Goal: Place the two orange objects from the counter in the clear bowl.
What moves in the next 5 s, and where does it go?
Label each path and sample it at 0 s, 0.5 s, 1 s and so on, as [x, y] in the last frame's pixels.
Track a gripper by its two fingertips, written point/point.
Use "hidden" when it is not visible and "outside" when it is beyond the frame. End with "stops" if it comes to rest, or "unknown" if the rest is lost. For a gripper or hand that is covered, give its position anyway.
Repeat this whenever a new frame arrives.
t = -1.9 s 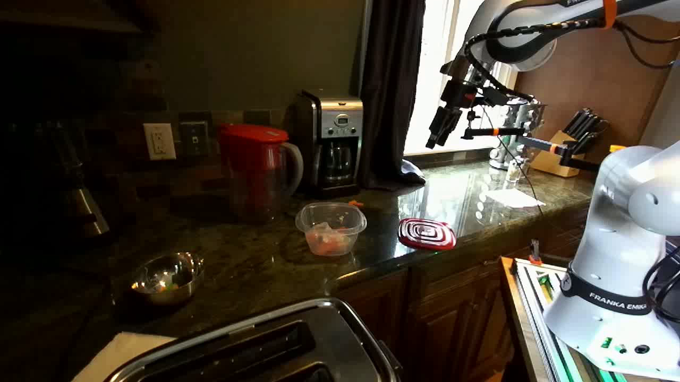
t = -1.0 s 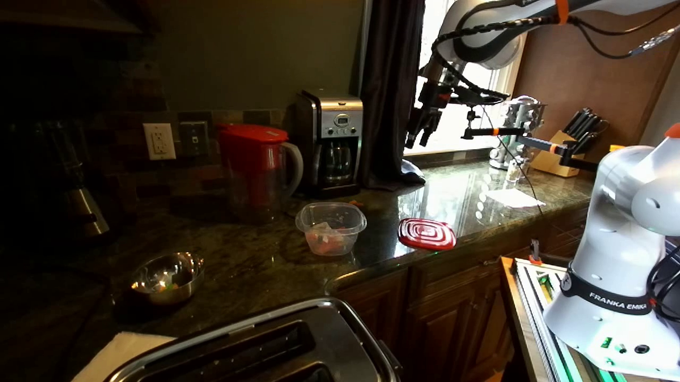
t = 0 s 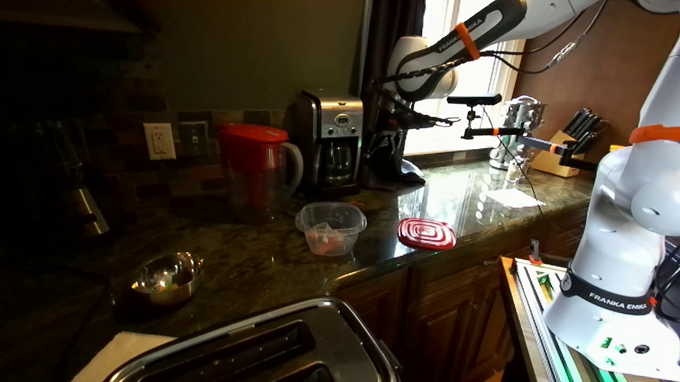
small orange piece: [359, 205] [359, 205] [359, 205] [359, 205] [358, 204] [355, 194] [356, 188] [353, 201] [346, 202] [339, 203] [333, 209]
gripper: [386, 160]/[368, 164] [374, 185]/[355, 191] [369, 197]/[350, 202] [364, 200]/[350, 203] [359, 205]/[356, 206] [355, 195]/[353, 195] [354, 188]/[353, 188] [356, 202]/[355, 205] [353, 198]/[353, 204] [344, 197]/[342, 204] [337, 204]/[334, 212]

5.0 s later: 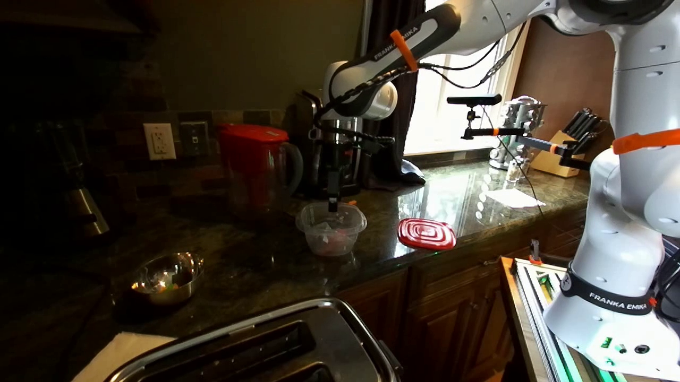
small orange piece: [333, 209] [329, 209] [328, 207] [330, 206] [332, 209] [336, 216] [334, 225] [336, 232] stops
gripper: [337, 204]/[334, 212] [334, 203]/[330, 211] [332, 199]/[329, 208] [334, 199]/[332, 208] [336, 200]/[333, 210] [339, 206]/[337, 216] [337, 203]/[335, 213] [333, 191]/[331, 200] [349, 174]/[340, 180] [368, 177]/[359, 183] [366, 191]/[353, 197]

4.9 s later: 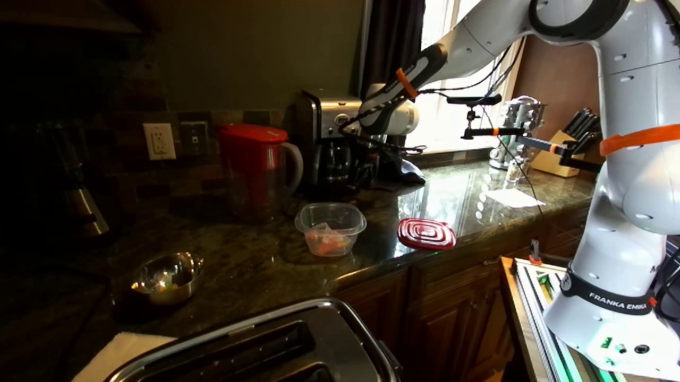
gripper: [366, 190]/[354, 196] [366, 194]/[350, 200] [365, 196]/[347, 204] [359, 200]/[349, 204] [357, 201]/[353, 202] [353, 197]/[351, 198] [359, 188]/[347, 191] [368, 190]/[348, 195] [365, 196]/[347, 200] [360, 200]/[349, 202] [355, 199]/[350, 200]

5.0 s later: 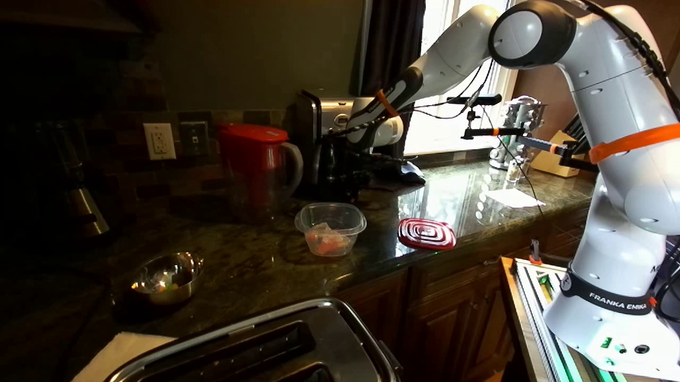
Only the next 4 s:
small orange piece: [352, 202] [349, 195] [355, 188] [356, 194] [348, 200] [341, 205] [336, 213] [336, 227] [336, 236]
gripper: [355, 199]/[350, 200] [350, 196]/[348, 196] [354, 189]/[353, 189] [356, 193]/[355, 194] [347, 198]/[346, 202] [340, 198]/[338, 205] [339, 202]/[337, 211] [339, 201]/[337, 210] [334, 192]/[328, 200]

